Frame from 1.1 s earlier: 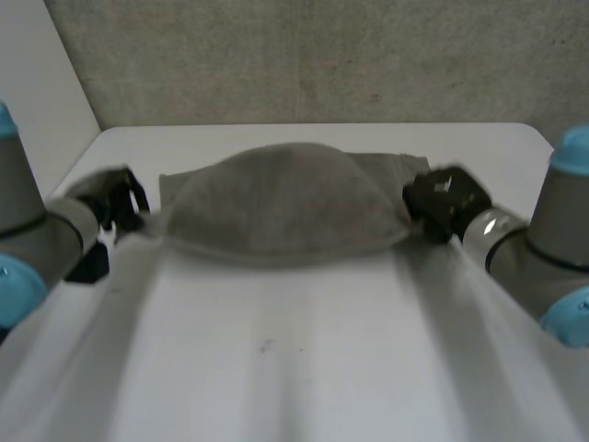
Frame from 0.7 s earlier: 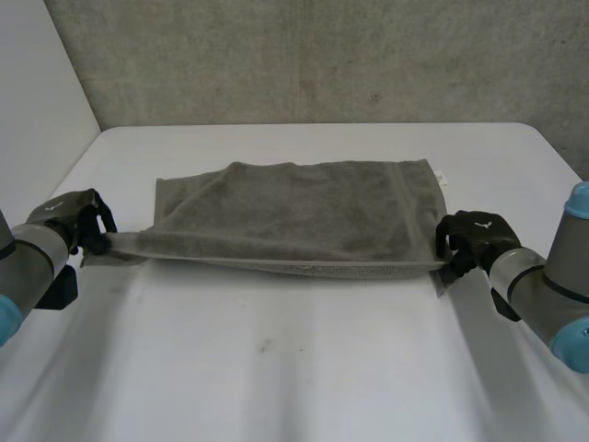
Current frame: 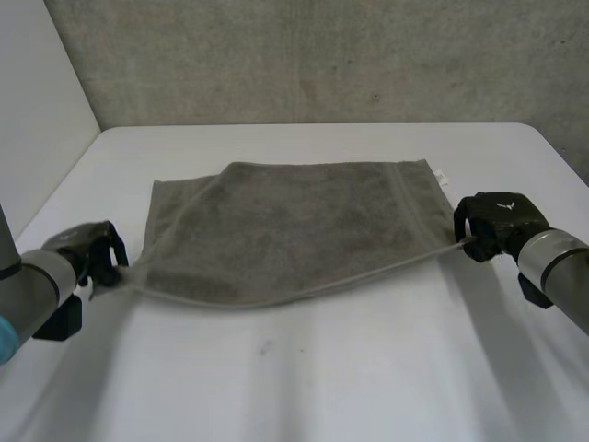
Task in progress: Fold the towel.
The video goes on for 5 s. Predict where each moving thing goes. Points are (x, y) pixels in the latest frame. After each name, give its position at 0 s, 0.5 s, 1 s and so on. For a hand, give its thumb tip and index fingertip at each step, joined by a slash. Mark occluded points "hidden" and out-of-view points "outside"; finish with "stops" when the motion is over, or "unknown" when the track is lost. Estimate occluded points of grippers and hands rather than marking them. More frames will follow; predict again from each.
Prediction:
gray towel: (289, 227) (313, 274) (315, 259) (322, 243) (317, 246) (317, 246) (317, 246) (345, 250) (389, 254) (378, 255) (344, 264)
left hand: (120, 277)/(125, 267) (95, 337)/(106, 324) (140, 253)/(147, 244) (163, 218)/(169, 205) (154, 220)/(151, 152) (148, 241)/(145, 155) (156, 259)/(152, 169) (158, 263)/(153, 173) (157, 264)/(153, 173) (159, 267)/(155, 175) (161, 270)/(157, 178)
right hand: (467, 250)/(459, 241) (545, 284)/(529, 267) (488, 207)/(474, 194) (469, 194)/(455, 165) (491, 191)/(471, 115) (502, 249)/(478, 180) (496, 278)/(477, 239) (493, 266)/(480, 246) outside (410, 195)/(386, 147) (367, 253)/(334, 168)

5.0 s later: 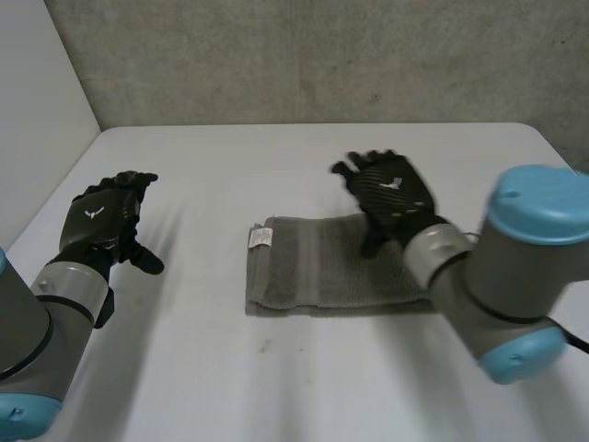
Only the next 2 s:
gray towel: (344, 264) (333, 263) (321, 263) (307, 264) (307, 264)
left hand: (161, 270)/(157, 178) (163, 271)/(159, 179) (164, 264)/(160, 170) (188, 239)/(184, 143) (285, 265)/(292, 182)
right hand: (367, 253)/(334, 168) (377, 247)/(358, 189) (362, 255)/(348, 212) (291, 295)/(254, 222) (361, 258)/(349, 172)

